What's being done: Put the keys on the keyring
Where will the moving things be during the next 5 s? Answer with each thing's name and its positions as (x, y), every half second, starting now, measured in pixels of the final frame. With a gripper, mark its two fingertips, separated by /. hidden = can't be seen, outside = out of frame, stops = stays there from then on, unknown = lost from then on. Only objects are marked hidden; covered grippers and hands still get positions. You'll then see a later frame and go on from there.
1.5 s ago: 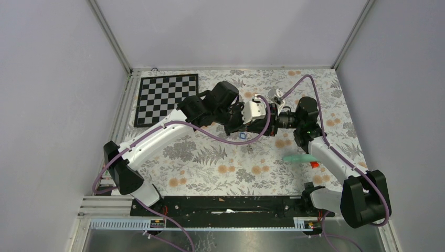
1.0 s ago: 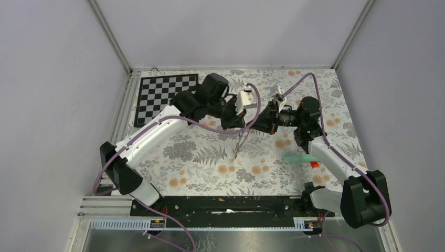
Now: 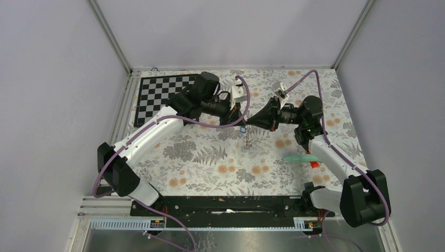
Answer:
small metal key: (248, 146) (247, 147) (246, 148) (246, 149) (247, 150) (247, 152) (252, 145) (237, 149) (238, 163) (241, 161) (244, 158)
robot's left gripper: (246, 124)/(246, 124) (242, 121)/(242, 121) (242, 128)/(242, 128) (244, 129)/(244, 130) (245, 130)/(245, 130) (245, 127)/(245, 128) (247, 123)/(247, 126) (240, 118)/(241, 125) (238, 120)/(238, 131) (240, 121)/(240, 136) (247, 123)/(247, 135)

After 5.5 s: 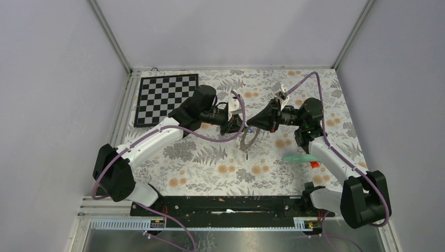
large dark keyring: (248, 138) (247, 141) (247, 143) (247, 142) (238, 146) (226, 159) (220, 164) stops
key with blue tag: (250, 131) (247, 130) (245, 130) (238, 136) (225, 149) (209, 163) (198, 172) stops
small metal key: (247, 155) (244, 157) (245, 156) (250, 153) (244, 158) (241, 161) stops
robot's left gripper: (247, 129)/(247, 130) (243, 131)/(243, 131) (244, 127)/(244, 128) (237, 135)/(237, 135) (225, 146)/(225, 146) (204, 167)/(204, 167) (199, 172)/(199, 173) (191, 163)/(195, 178) (186, 120)/(197, 135) (163, 97)/(180, 101) (162, 96)/(180, 101)
robot's right gripper: (247, 121)/(247, 121) (247, 124)/(247, 124) (248, 126)/(248, 126) (249, 130)/(249, 129) (250, 136)/(251, 133) (255, 139)/(256, 135) (256, 139)/(257, 135) (256, 140)/(258, 135) (259, 128)/(270, 114) (268, 114)/(285, 105) (275, 110)/(294, 102)

